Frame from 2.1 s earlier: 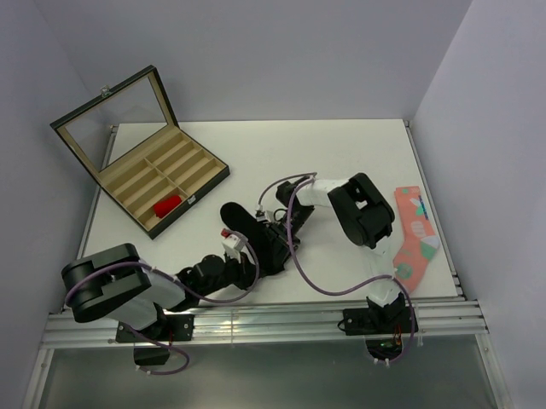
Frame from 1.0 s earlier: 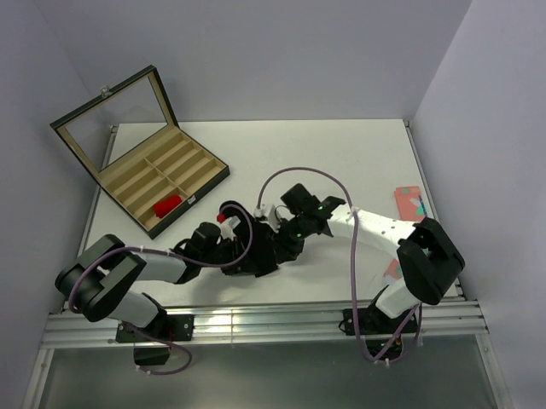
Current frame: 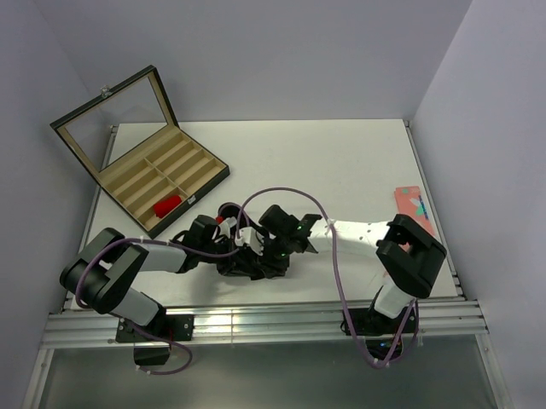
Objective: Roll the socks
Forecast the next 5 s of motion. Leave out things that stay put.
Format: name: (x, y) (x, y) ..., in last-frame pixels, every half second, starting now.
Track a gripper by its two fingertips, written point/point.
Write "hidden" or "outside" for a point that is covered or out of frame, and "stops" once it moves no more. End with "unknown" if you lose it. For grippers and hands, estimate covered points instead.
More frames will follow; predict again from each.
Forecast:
black sock with white stripes: (252, 240) (252, 240) (250, 238) (249, 237) (249, 236) (252, 236) (256, 235) stops
robot's left gripper: (253, 273)/(254, 273) (253, 273)/(254, 273) (250, 273)/(253, 271) (244, 264)/(249, 261) (243, 265)/(250, 264) (245, 264)/(252, 263) (249, 262)/(251, 262) (256, 264)/(257, 264) (252, 267)/(253, 267) stops
robot's right gripper: (267, 277)/(267, 268) (264, 273)/(264, 273) (262, 268)/(262, 268) (263, 265)/(263, 265) (263, 265)/(263, 265) (263, 265)/(263, 265) (263, 265)/(263, 265) (275, 241)/(278, 238) (277, 265)/(278, 258) (265, 280)/(265, 272) (259, 284)/(258, 276)

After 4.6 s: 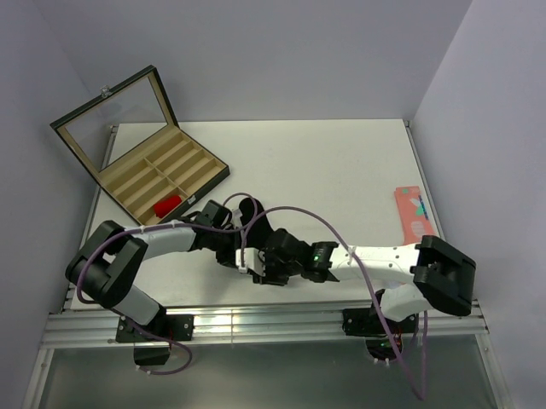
black sock with white stripes: (259, 236) (260, 236) (260, 236) (260, 236) (260, 234) (263, 234) (267, 235) (271, 236) stops
robot's left gripper: (248, 267)/(250, 267) (248, 268)/(249, 268) (248, 269)/(249, 268) (248, 269)/(249, 268) (250, 262)/(251, 262) (250, 261)/(251, 260) (245, 253)/(248, 251) (246, 247)/(251, 247) (255, 237)/(263, 237) (250, 227)/(260, 226) (252, 216)/(261, 215)
robot's right gripper: (261, 280)/(261, 272) (257, 283)/(257, 275) (257, 281)/(257, 271) (256, 277)/(256, 272) (259, 270)/(259, 267) (261, 266)/(261, 264) (267, 266)/(268, 264) (270, 264)/(271, 263) stops

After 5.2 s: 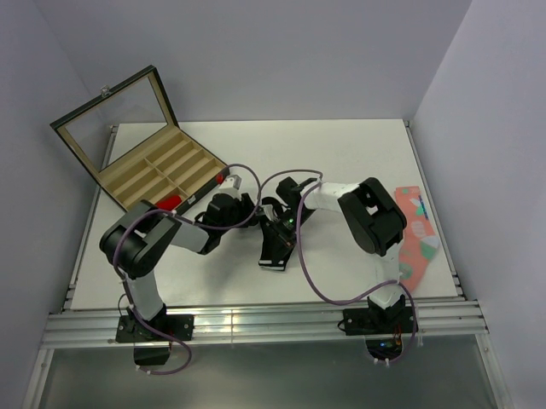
black sock with white stripes: (276, 235) (276, 235) (274, 237) (267, 239) stops
robot's left gripper: (253, 212)/(263, 212) (262, 211)/(267, 211) (253, 215)/(253, 215) (240, 221)/(240, 221) (239, 224)/(241, 224) (249, 236)/(256, 237) (259, 254)/(266, 257) (265, 256)/(272, 261) (256, 242)/(264, 246) (266, 250)/(273, 254) (267, 256)/(273, 260)

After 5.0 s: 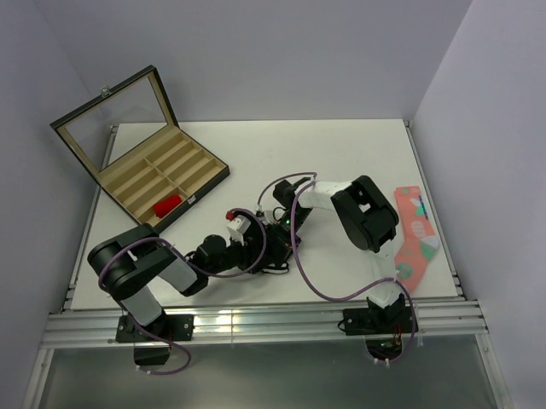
robot's left gripper: (267, 255)/(274, 259) (266, 259)/(272, 263) (271, 260)/(271, 260) (267, 261)/(267, 261) (264, 260)/(264, 260) (259, 256)/(259, 256) (255, 258)/(255, 258) stops
robot's right gripper: (277, 267)/(278, 267) (277, 267)/(278, 267) (277, 267)/(278, 266) (277, 251)/(281, 248) (282, 250)/(285, 243) (267, 273)/(267, 265) (263, 273)/(263, 265) (261, 269)/(261, 261) (263, 267)/(263, 257) (266, 273)/(265, 263) (265, 269)/(263, 258)

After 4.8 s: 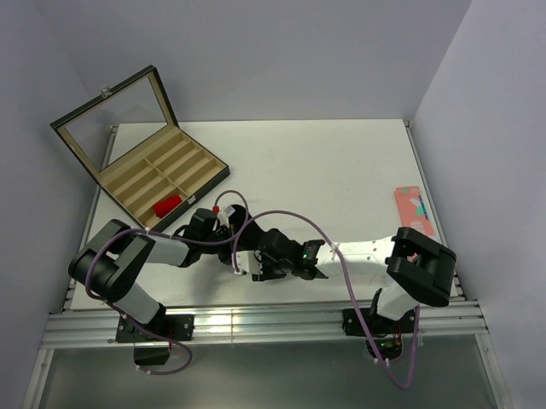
black sock with white stripes: (258, 239) (258, 240) (259, 242) (271, 254) (278, 253) (282, 247) (282, 247) (281, 247) (279, 246) stops
robot's left gripper: (255, 259)/(255, 259) (255, 260)/(255, 260) (257, 262)/(257, 262) (269, 274)/(269, 274) (276, 269)/(276, 269) (280, 265)/(280, 265) (280, 265)/(280, 265) (278, 267)/(278, 267) (268, 266)/(271, 264) (257, 256)/(263, 256) (258, 259)/(266, 263)
robot's right gripper: (265, 270)/(264, 259) (265, 269)/(263, 257) (265, 270)/(264, 260) (277, 280)/(276, 273) (284, 284)/(284, 279) (287, 280)/(286, 269) (291, 280)/(290, 268) (288, 274)/(288, 271) (284, 273)/(283, 271) (284, 274)/(284, 273) (284, 278)/(284, 277)

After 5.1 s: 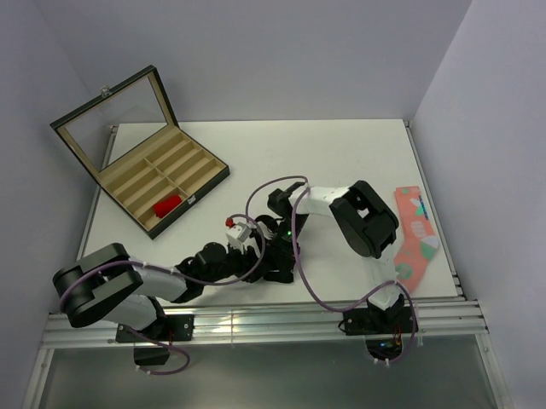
black sock with white stripes: (276, 250) (276, 250) (279, 251) (285, 255) (288, 259) (290, 260) (290, 260) (285, 261) (280, 259) (281, 258) (287, 257)
robot's left gripper: (263, 261)/(271, 267) (270, 267)/(277, 273) (276, 270)/(277, 271) (288, 270)/(289, 271) (298, 273)/(299, 273) (300, 275)/(300, 275) (300, 276)/(300, 275) (292, 275)/(293, 274) (269, 269)/(272, 267) (276, 260)/(281, 258) (283, 254)/(283, 254)
robot's right gripper: (283, 278)/(284, 277) (284, 278)/(284, 277) (285, 278)/(286, 276) (302, 261)/(305, 251) (311, 276)/(311, 263) (312, 291)/(309, 277) (310, 285)/(307, 271) (303, 280)/(302, 276) (302, 280)/(301, 276) (302, 280)/(302, 276) (304, 285)/(303, 281)

